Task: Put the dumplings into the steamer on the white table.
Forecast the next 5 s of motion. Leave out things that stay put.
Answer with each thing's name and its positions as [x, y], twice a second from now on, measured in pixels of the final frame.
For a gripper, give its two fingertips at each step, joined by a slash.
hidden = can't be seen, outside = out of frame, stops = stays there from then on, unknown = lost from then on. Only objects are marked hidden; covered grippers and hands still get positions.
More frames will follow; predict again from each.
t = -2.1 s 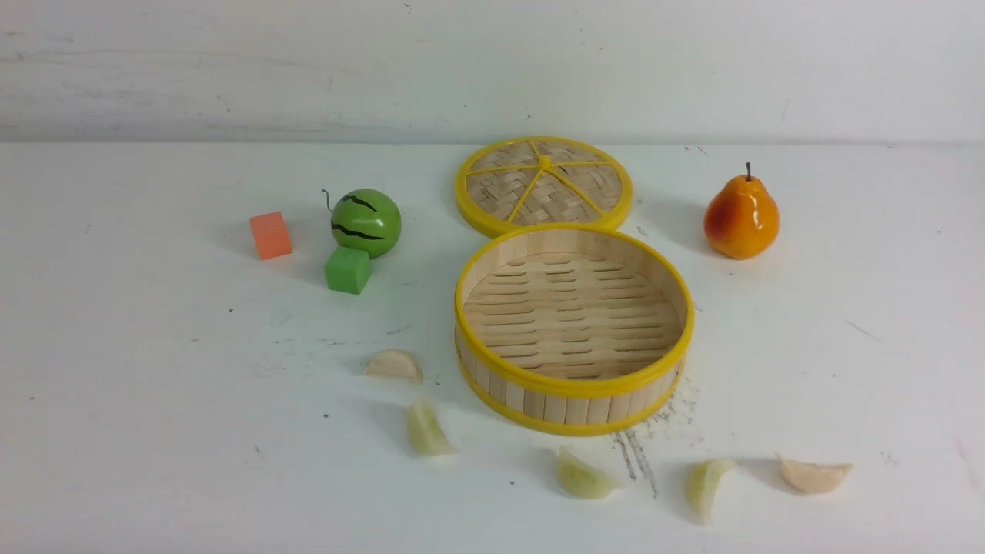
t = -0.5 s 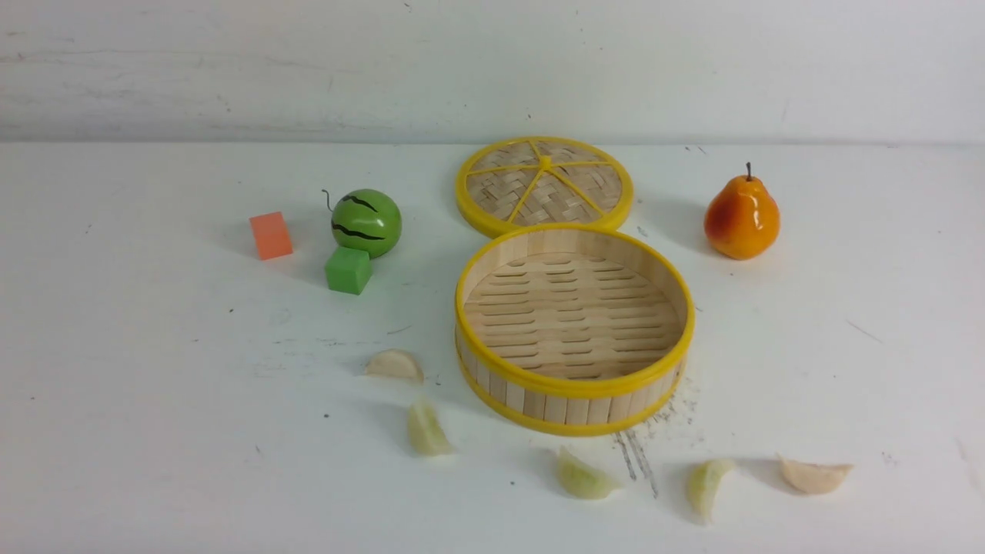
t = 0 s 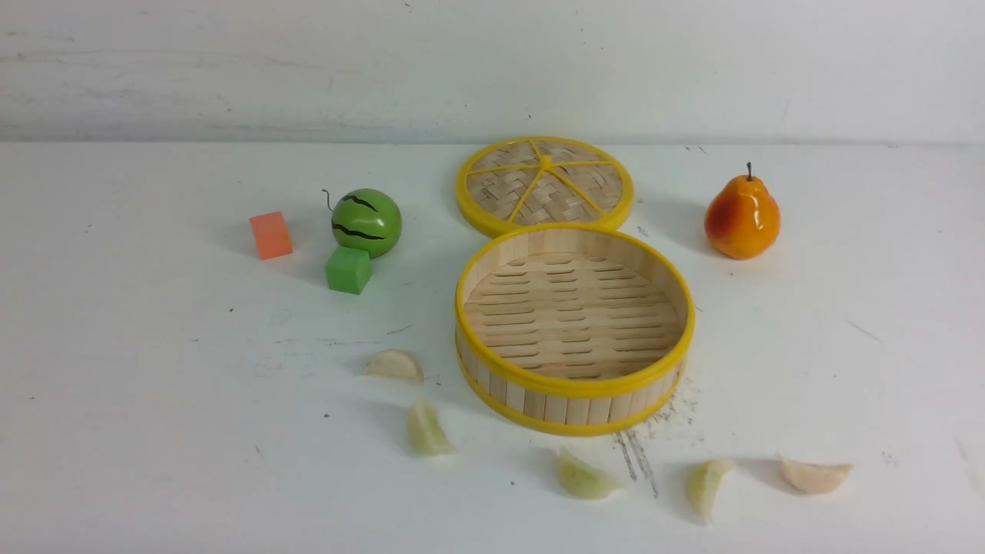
white dumpling: [394, 365] [394, 365] [394, 365] [394, 365] [394, 365] [394, 365] [394, 360] [395, 350] [396, 348] [389, 348] [377, 336]
robot's left gripper: outside outside outside/[124, 552] outside [103, 482]/[103, 482] [336, 381]/[402, 373] [366, 400]/[414, 356] [375, 348]/[430, 315] [342, 309]/[405, 322] [390, 336]/[429, 363] [383, 330]/[411, 340]
robot's right gripper: outside outside outside outside [874, 457]/[874, 456] [862, 469]/[863, 468] [892, 469]/[894, 467] [901, 469]/[904, 466] [897, 477]/[901, 473] [893, 486]/[899, 480] [894, 470]/[901, 465]

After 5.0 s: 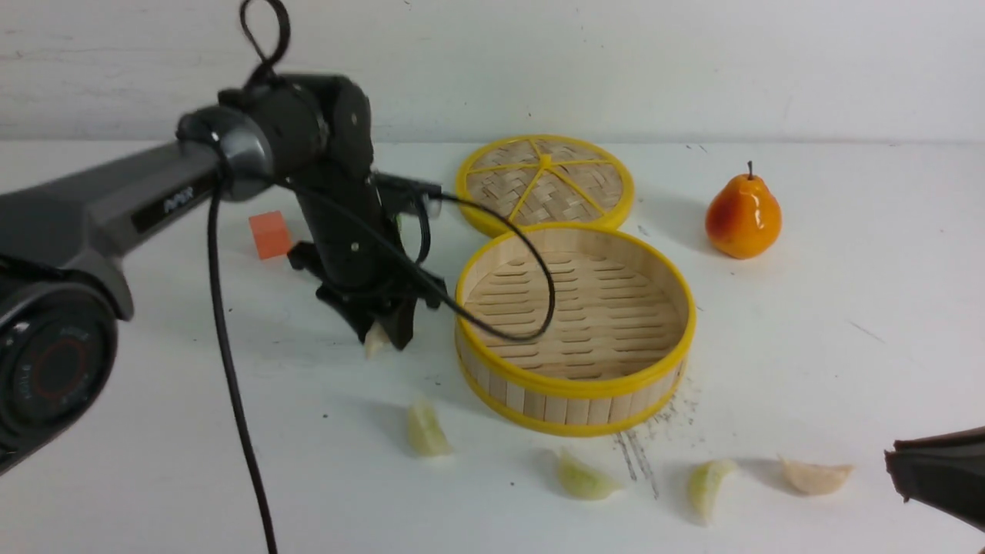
white dumpling: [377, 336] [500, 253] [621, 283] [630, 296] stops
pale green dumpling: [428, 429] [428, 429] [428, 429] [428, 429] [428, 429] [428, 429] [432, 430] [464, 404] [515, 360] [566, 315] [577, 304]
robot's left gripper: [383, 330]/[411, 340] [511, 266]/[549, 273] [627, 268]/[661, 261] [615, 287]/[668, 276] [470, 171]/[529, 185] [376, 369]/[435, 369] [418, 436]/[469, 427] [419, 419]/[447, 416] [526, 224]/[554, 219] [580, 302]/[604, 302] [557, 214]/[626, 214]
robot's right gripper: [894, 470]/[901, 465] [874, 468]/[883, 461] [969, 510]/[979, 498] [977, 548]/outside outside outside outside outside outside outside outside

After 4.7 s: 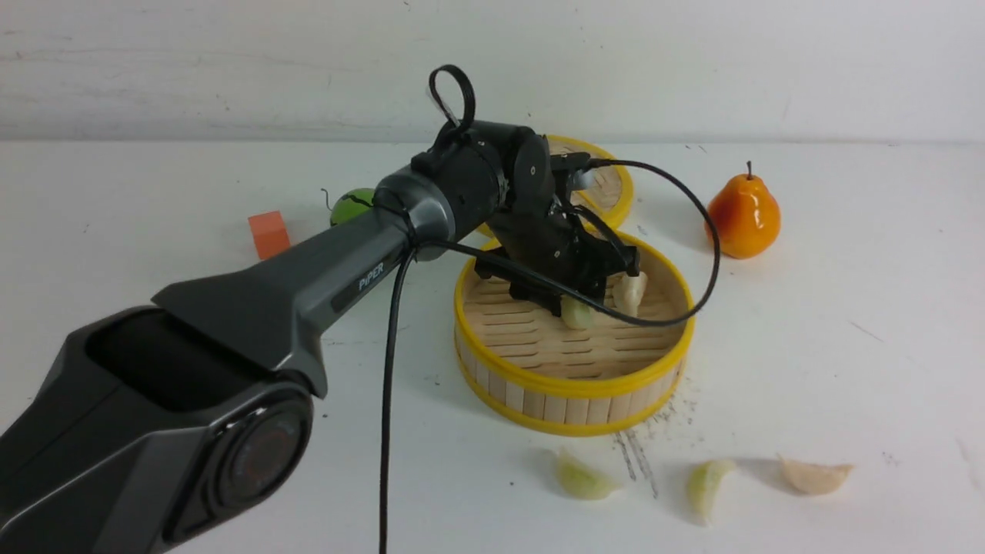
pale green dumpling: [583, 477] [583, 477] [583, 477] [583, 477] [583, 477] hidden [589, 437] [525, 324] [533, 320] stops
robot's left gripper: [571, 304]/[611, 304] [562, 109]/[634, 107] outside outside outside outside outside outside outside outside outside
robot's right gripper: outside outside [875, 456]/[875, 456] [744, 487]/[745, 486] [618, 504]/[638, 460] [556, 500]/[584, 454] [565, 459]/[580, 440] [488, 275]/[509, 267] [508, 322]/[550, 311] [623, 255]/[678, 226] [689, 474]/[751, 464]

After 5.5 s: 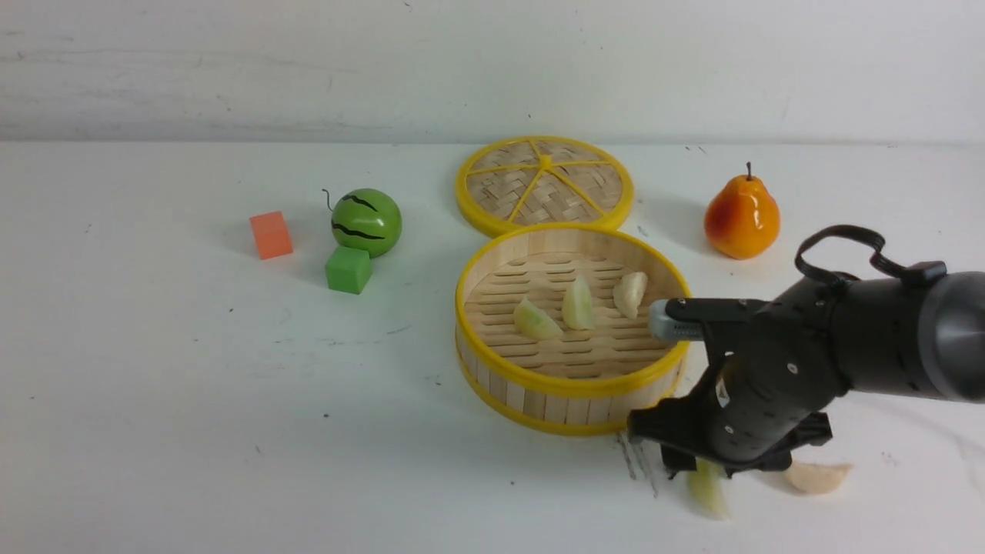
pale green dumpling: [708, 488] [693, 435] [605, 330] [561, 353] stops
white dumpling: [814, 475] [814, 475] [814, 475] [815, 477] [817, 480] [819, 483] [789, 448] [701, 369] [596, 342] [587, 334] [585, 332]
robot's right gripper: [666, 470]/[722, 470] [672, 433]/[694, 429] [557, 291]/[576, 290] [532, 341]/[561, 340] [683, 325]/[747, 289] [804, 476]/[853, 444] [782, 502]/[805, 481] [642, 326]/[665, 313] [572, 340]/[602, 330] [610, 166]/[645, 157] [848, 169]/[849, 169]

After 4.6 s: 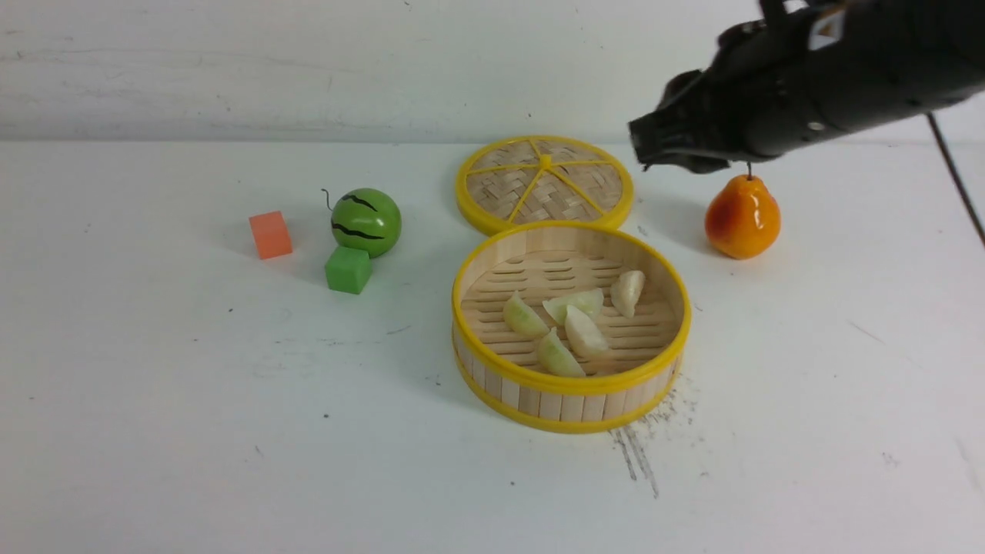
robot's left gripper: outside outside outside outside outside outside outside outside [27, 511]/[28, 511] outside outside
robot's right gripper: [637, 142]/[661, 136] [897, 180]/[897, 180] outside outside outside outside stops

